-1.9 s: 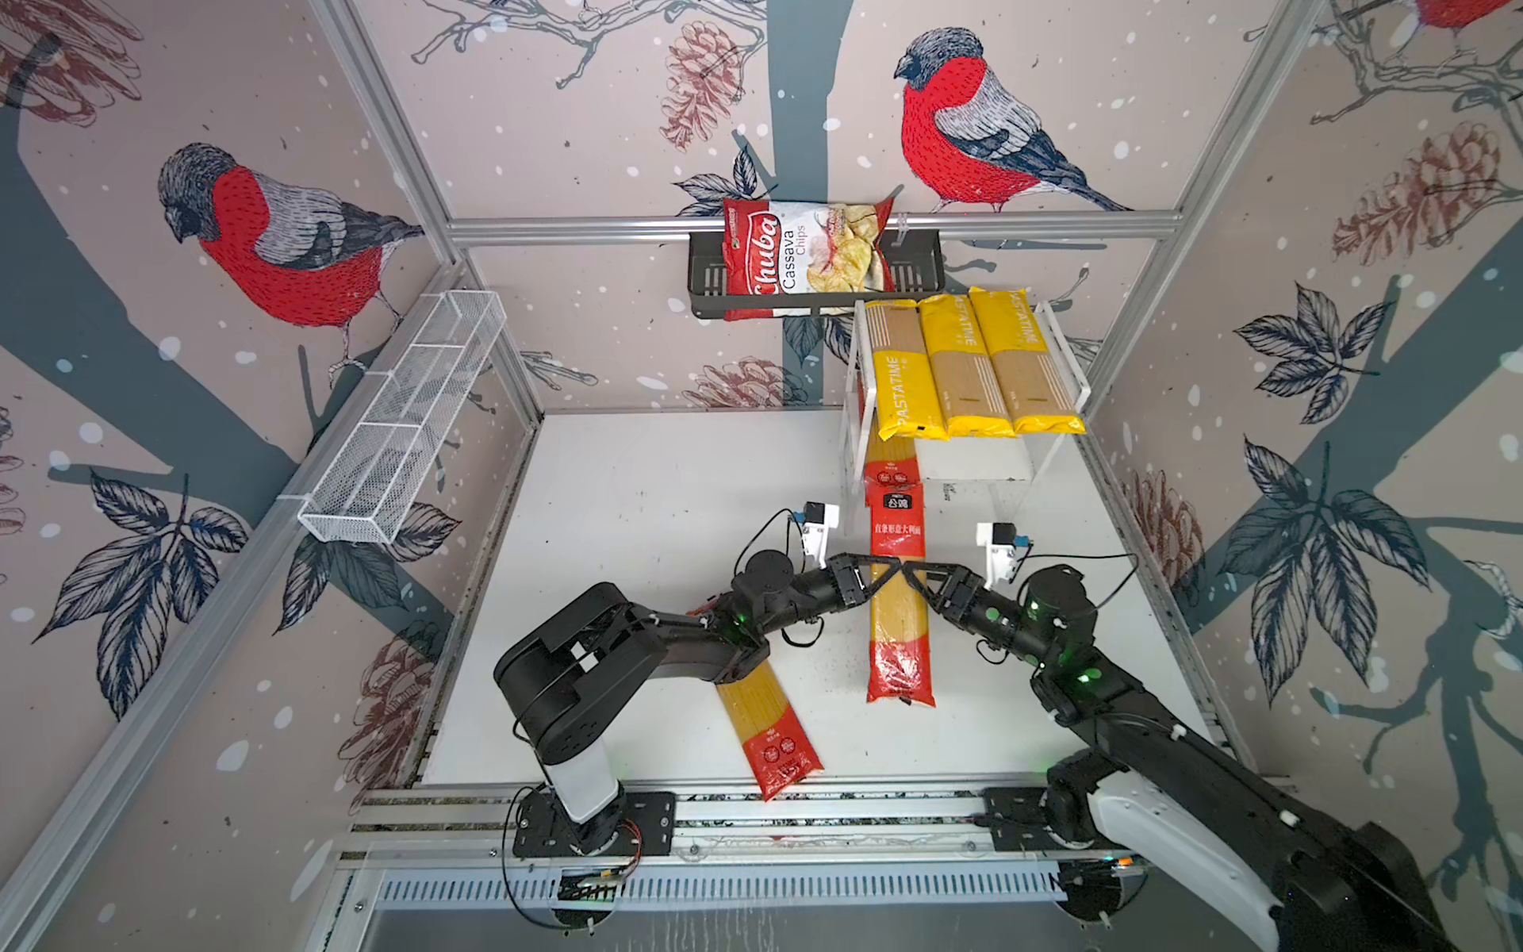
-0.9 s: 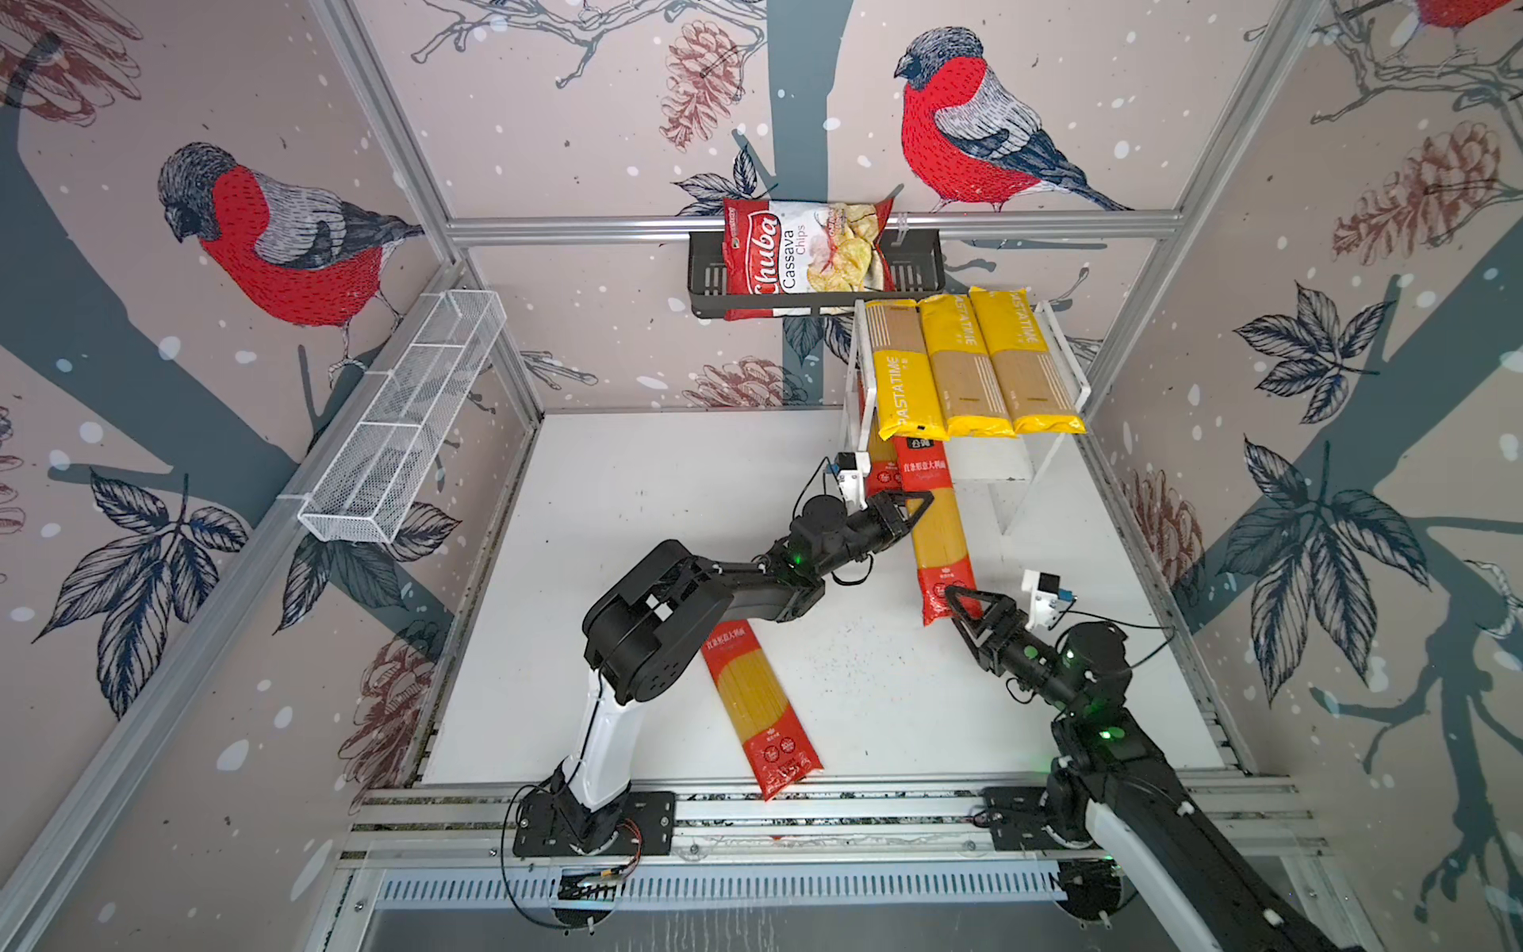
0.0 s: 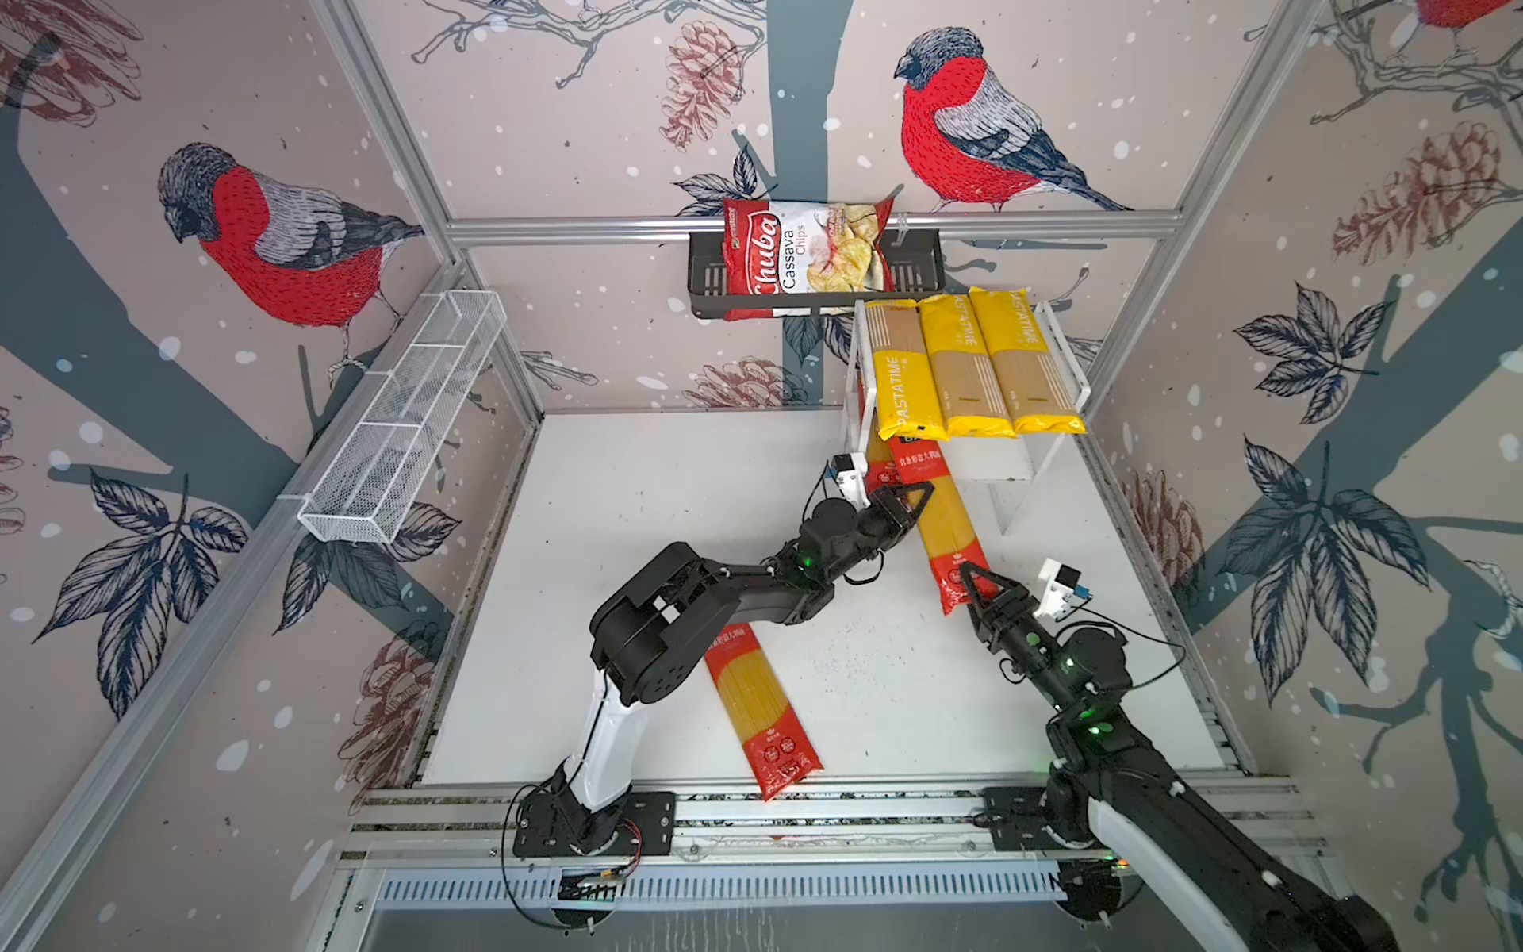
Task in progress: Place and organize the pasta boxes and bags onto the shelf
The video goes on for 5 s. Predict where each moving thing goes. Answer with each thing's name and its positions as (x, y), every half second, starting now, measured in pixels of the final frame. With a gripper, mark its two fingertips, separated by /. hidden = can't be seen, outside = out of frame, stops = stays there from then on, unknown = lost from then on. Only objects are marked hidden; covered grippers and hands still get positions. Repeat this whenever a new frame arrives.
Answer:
red and yellow spaghetti bag: (940, 512) (948, 497) (955, 481) (947, 450) (943, 441) (941, 436) stops
robot's left gripper: (930, 489)/(933, 485) (926, 493)/(934, 482) (905, 520)/(917, 511) (849, 564)/(866, 557) (830, 573)/(850, 567) (824, 577)/(844, 571) stops
robot's right gripper: (964, 565)/(962, 579) (968, 557)/(967, 563) (979, 538)/(978, 543) (966, 496)/(965, 505) (960, 492)/(958, 513) (956, 492)/(956, 501) (946, 479)/(946, 493) stops

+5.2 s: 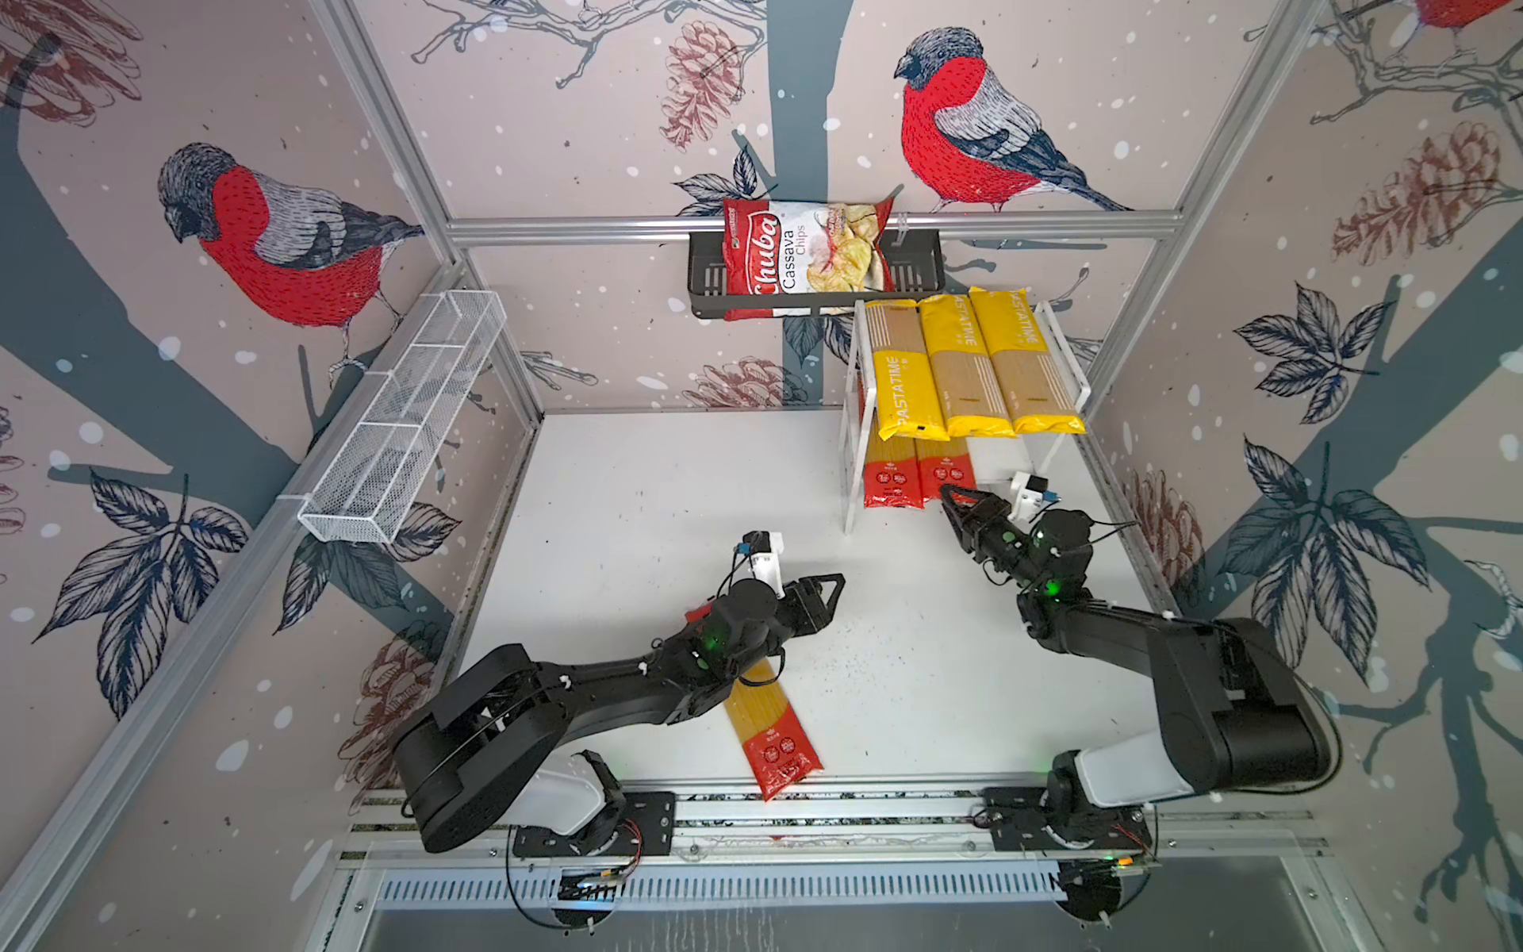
red and yellow spaghetti bag: (752, 693) (752, 693) (752, 693) (752, 693) (752, 693) (769, 685) (797, 678) (797, 678) (798, 672) (799, 665) (803, 649)
robot's left gripper: (821, 584)/(842, 579) (796, 584)/(821, 580) (717, 622)/(747, 615) (703, 665)/(734, 654) (715, 677)/(738, 667) (744, 659)/(760, 654) (783, 623)/(807, 619) (749, 667)/(775, 664) (777, 642)/(795, 639) (769, 661)/(791, 657) (779, 665)/(795, 662)
robot's right gripper: (943, 488)/(945, 501) (944, 515)/(946, 531) (871, 588)/(884, 597) (796, 637)/(812, 635) (769, 651)/(782, 648) (779, 647)/(783, 647) (820, 626)/(830, 626) (819, 645)/(833, 648) (808, 582)/(812, 584) (822, 646)/(841, 650) (801, 605)/(807, 607)

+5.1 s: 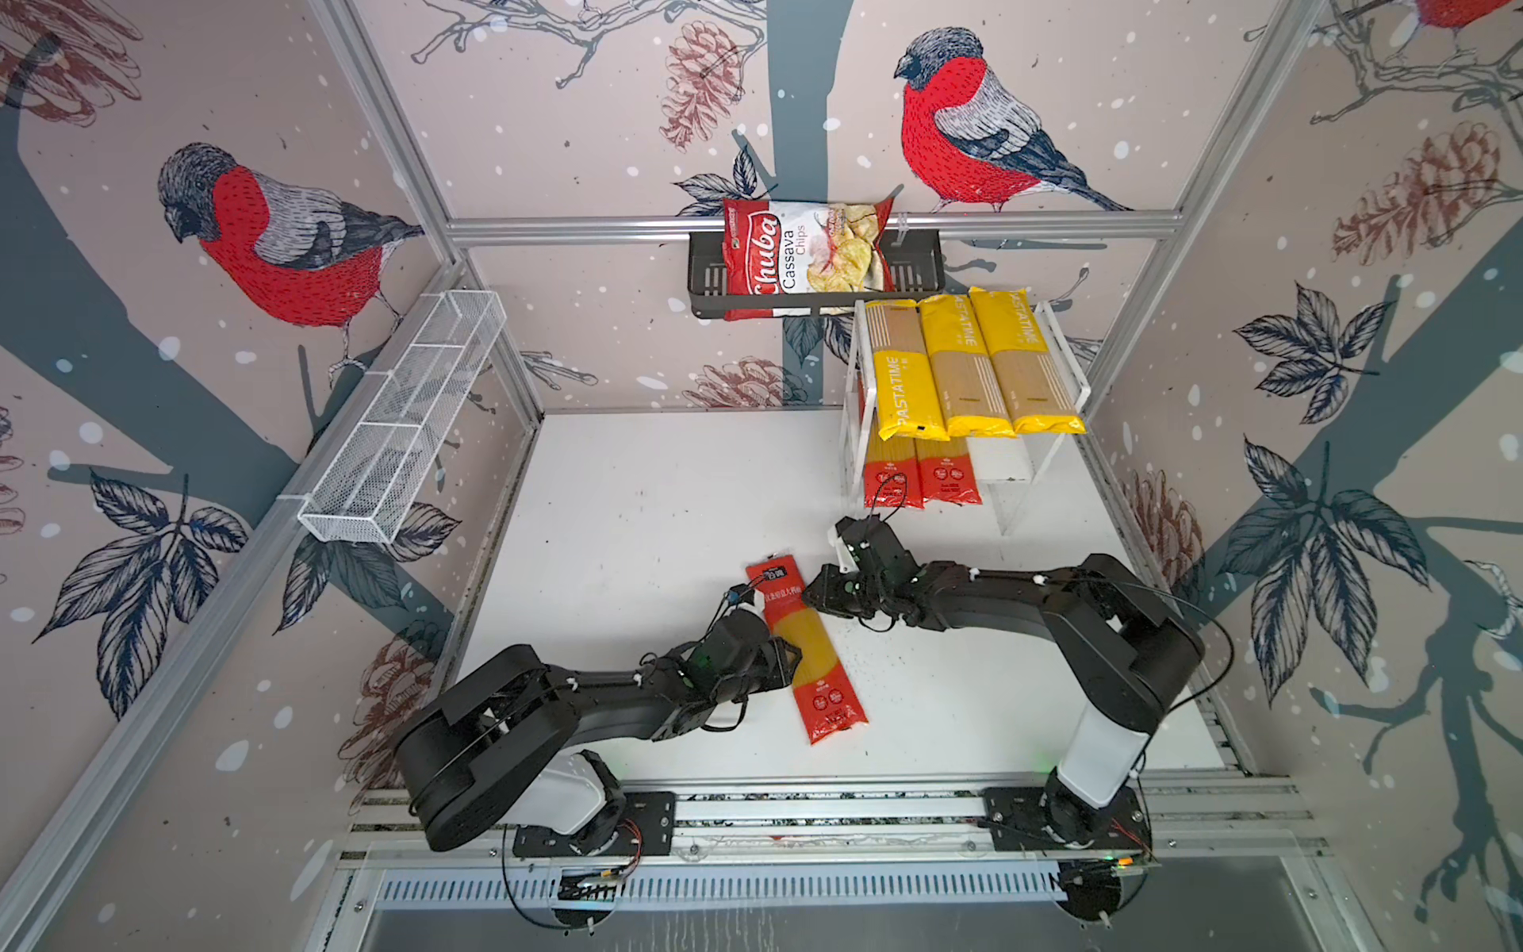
red and yellow spaghetti bag: (804, 645) (804, 645) (804, 645) (802, 643) (807, 630) (821, 599) (827, 571) (824, 571) (827, 577) (843, 588) (883, 622)
robot's left gripper: (782, 658)/(799, 654) (768, 662)/(788, 657) (776, 663)/(789, 659) (782, 661)/(790, 659) (781, 642)/(790, 639) (749, 594)/(772, 589) (782, 571)/(810, 578) (801, 561)/(825, 580) (827, 549)/(835, 558) (840, 556)/(847, 560) (887, 596)/(894, 597)
robot's right gripper: (801, 596)/(807, 598) (826, 635)/(843, 637) (812, 640)/(824, 642) (805, 644)/(815, 648) (809, 639)/(813, 641) (822, 598)/(825, 598) (833, 578)/(836, 576) (832, 595)/(833, 591) (837, 593)/(837, 590) (853, 598)/(860, 585) (912, 537)/(930, 539)

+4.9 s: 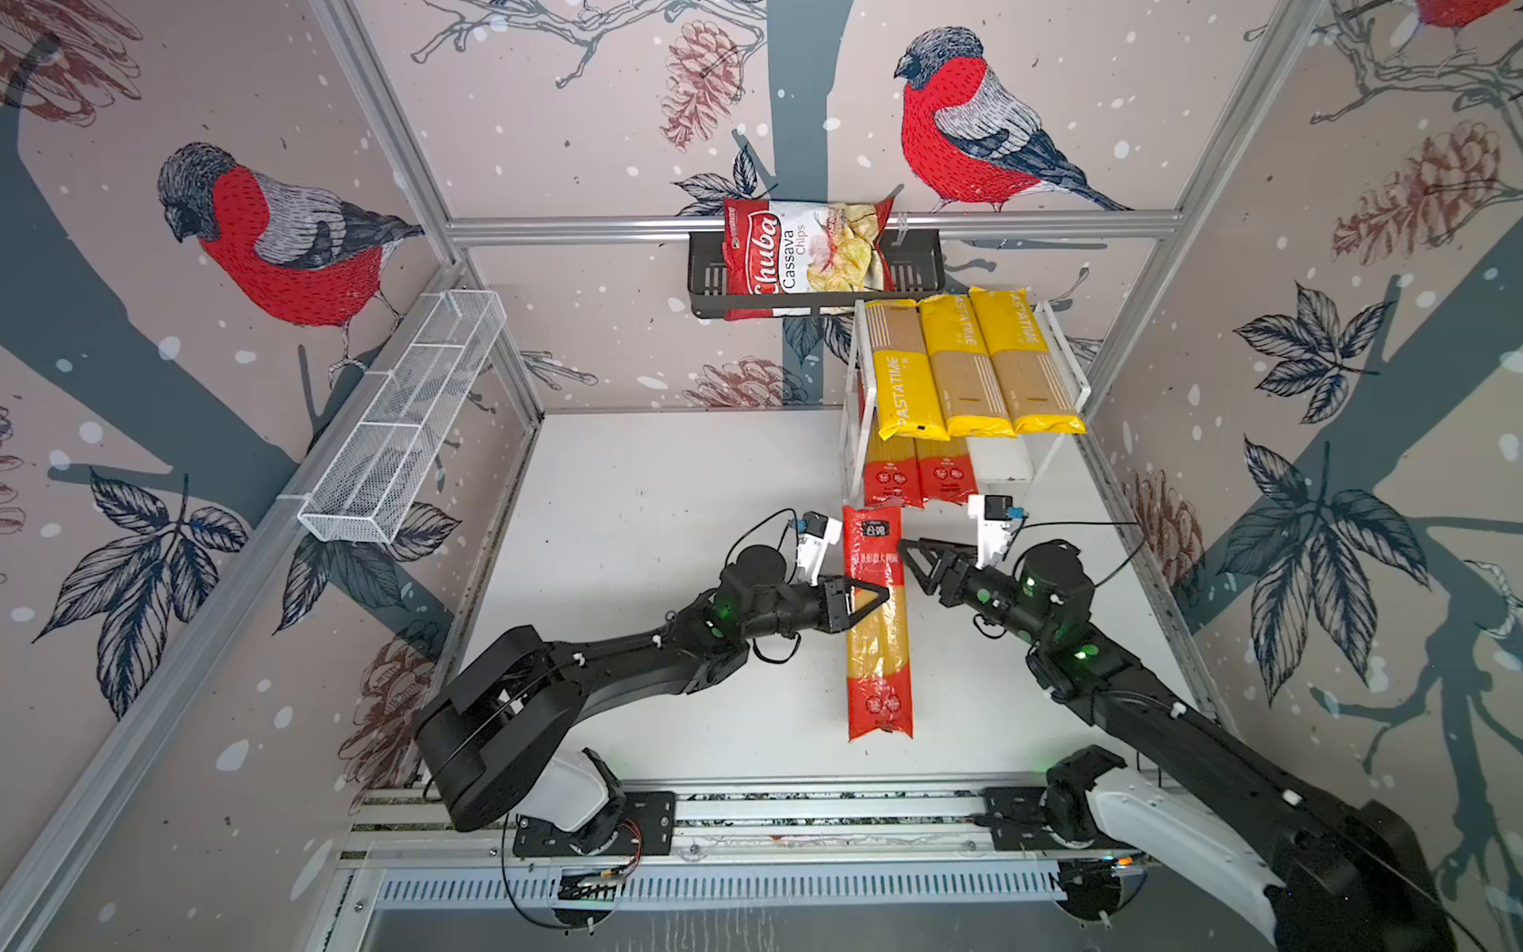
red and yellow spaghetti bag: (878, 621) (906, 602) (921, 563) (931, 534) (943, 528) (947, 526) (947, 524) (970, 489) (980, 468) (988, 451) (993, 441)
robot's left gripper: (882, 593)/(888, 594) (921, 581)/(927, 580) (929, 538)/(935, 535) (931, 505)/(937, 502) (941, 495)/(947, 492) (943, 493)/(947, 489) (939, 496)/(948, 488) (930, 486)/(940, 476) (918, 477)/(927, 467) (924, 484)/(934, 475) (924, 493)/(934, 484)
robot's right gripper: (901, 543)/(919, 542) (944, 533)/(964, 541) (952, 549)/(972, 559) (955, 561)/(974, 577) (961, 570)/(970, 587) (952, 579)/(955, 588) (950, 574)/(952, 578) (970, 542)/(971, 547) (993, 512)/(995, 519) (999, 487)/(1001, 494) (992, 483)/(997, 497)

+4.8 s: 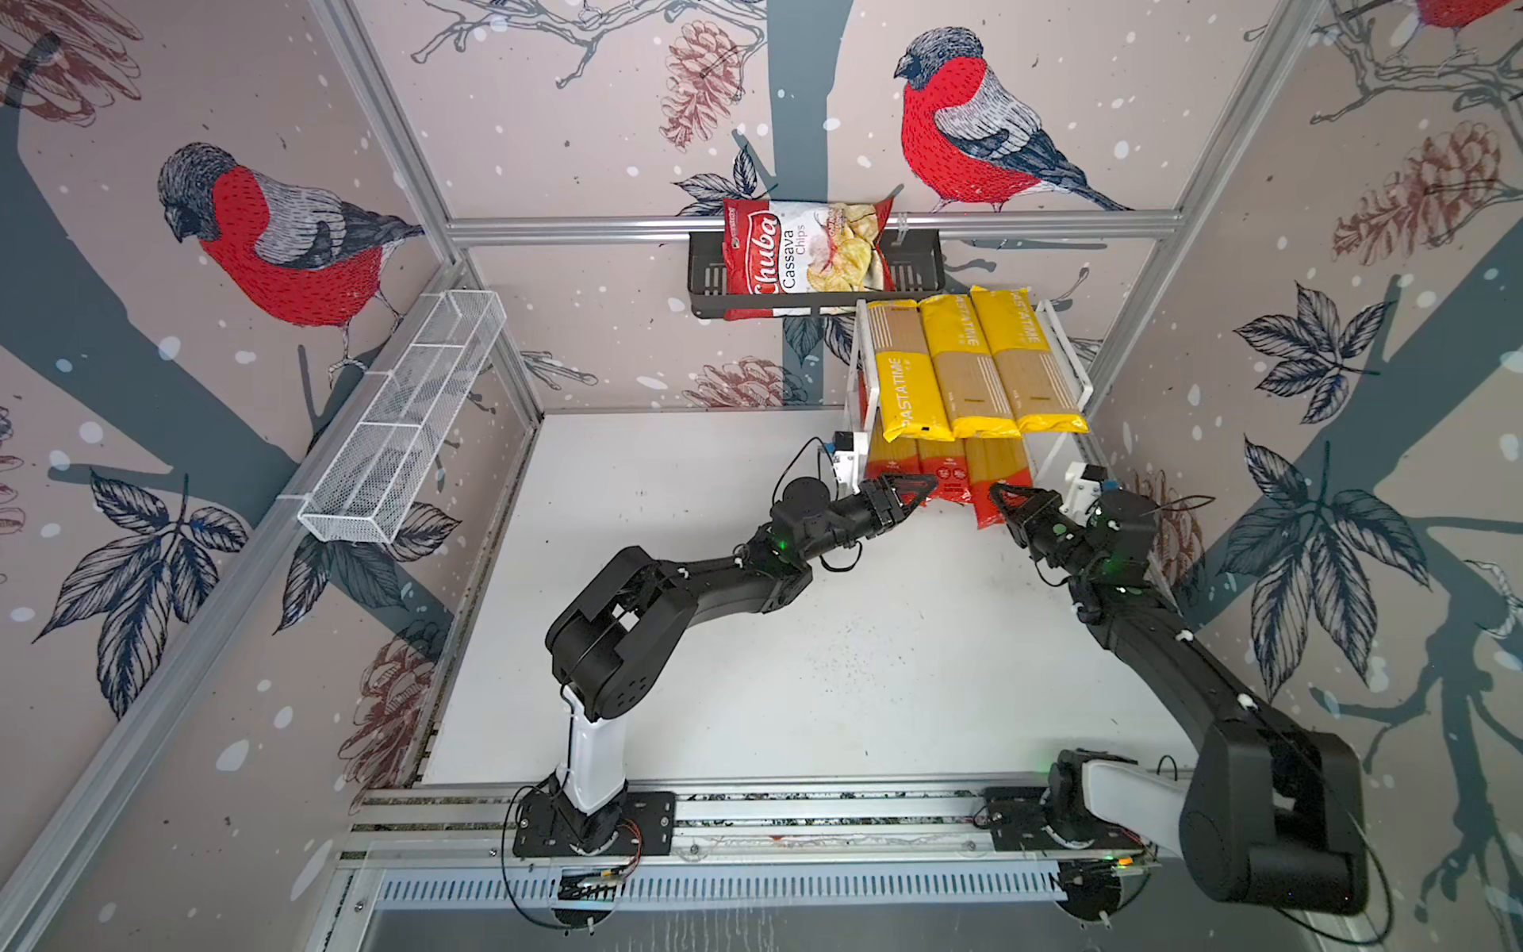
robot's left gripper: (926, 489)/(936, 481) (922, 495)/(932, 487) (925, 503)/(935, 495) (921, 508)/(930, 500) (921, 508)/(931, 502) (920, 507)/(931, 501) (914, 518)/(925, 513) stops
robot's right gripper: (993, 486)/(996, 494) (997, 487)/(1004, 510) (1008, 510)/(1010, 530) (1017, 510)/(1017, 515) (1015, 499)/(1016, 505) (1009, 483)/(1010, 490) (1012, 486)/(1017, 510) (1012, 505)/(1016, 520) (1012, 486)/(1013, 493) stops

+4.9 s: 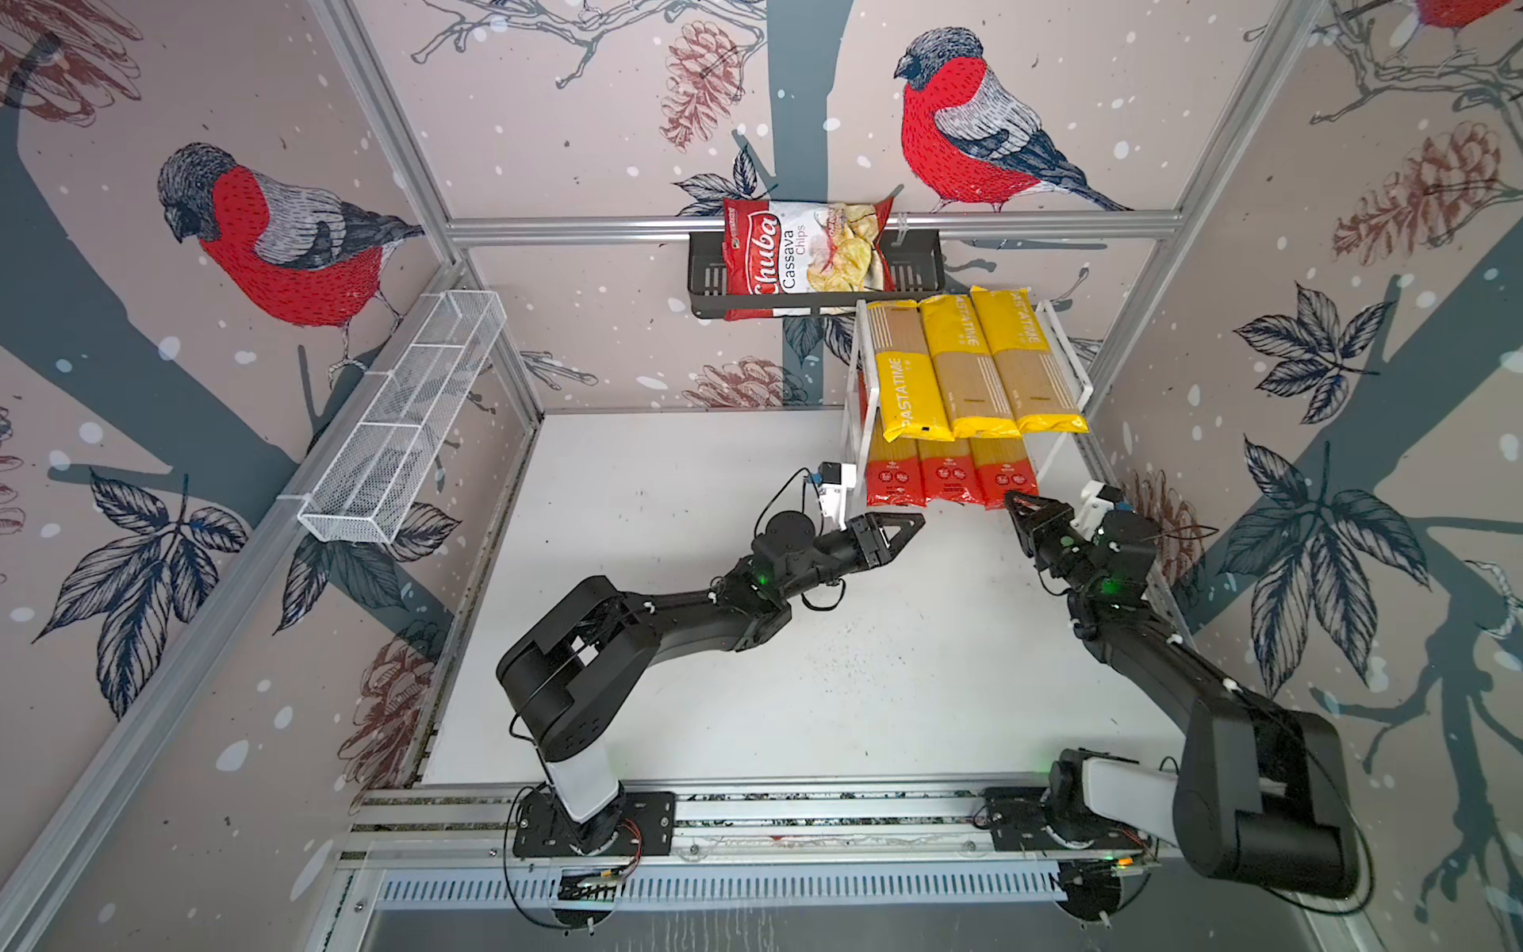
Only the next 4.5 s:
robot's left gripper: (911, 524)/(923, 519) (899, 535)/(913, 532) (822, 558)/(850, 563) (657, 561)/(699, 562) (586, 566)/(630, 558) (576, 551)/(622, 540) (573, 544)/(620, 532) stops
robot's right gripper: (1009, 493)/(1011, 503) (1007, 489)/(1014, 513) (1018, 527)/(1037, 554) (1040, 524)/(1084, 551) (1062, 518)/(1104, 546) (1060, 534)/(1103, 560) (1049, 518)/(1095, 540) (1034, 530)/(1081, 547) stops

